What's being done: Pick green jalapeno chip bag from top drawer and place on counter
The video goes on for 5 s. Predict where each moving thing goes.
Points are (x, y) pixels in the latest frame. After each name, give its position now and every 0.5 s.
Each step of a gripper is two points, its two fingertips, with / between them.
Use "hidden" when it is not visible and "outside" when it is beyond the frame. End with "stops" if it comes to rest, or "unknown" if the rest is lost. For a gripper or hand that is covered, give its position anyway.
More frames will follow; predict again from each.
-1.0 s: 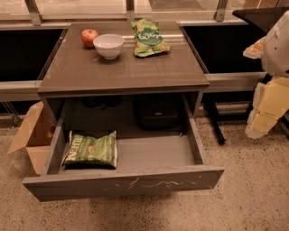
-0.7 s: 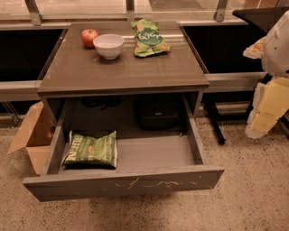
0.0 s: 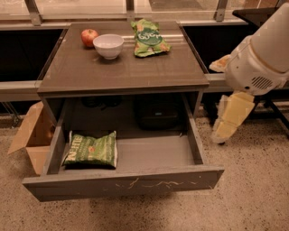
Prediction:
green jalapeno chip bag: (92, 150) (92, 150) (92, 150) (92, 150) (92, 150) (92, 150) (92, 150) (92, 150) (92, 150) (95, 144) (98, 138)
robot gripper: (217, 140)/(210, 67) (195, 141)/(190, 74) (173, 143)/(169, 81) (152, 145)/(150, 89) (135, 150)/(133, 98) (117, 155)/(116, 107) (105, 160)/(107, 115) (99, 164)/(102, 124) (95, 168)/(98, 132) (98, 156)/(99, 133) (102, 144)/(101, 133)

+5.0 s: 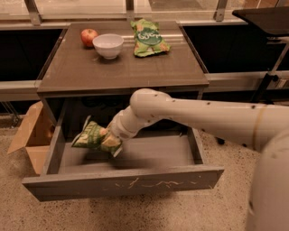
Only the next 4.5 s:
green jalapeno chip bag: (98, 138) (109, 127) (121, 116) (132, 102) (140, 81) (147, 61) (153, 47) (157, 46) (158, 47) (157, 57)
robot gripper: (102, 144)/(101, 133) (114, 134)/(115, 123) (127, 123)/(130, 112) (137, 110)/(141, 98) (145, 90)/(149, 78) (152, 71)/(156, 58) (159, 55)/(163, 44) (162, 52)/(167, 42) (164, 53)/(169, 43) (161, 66)/(175, 36)

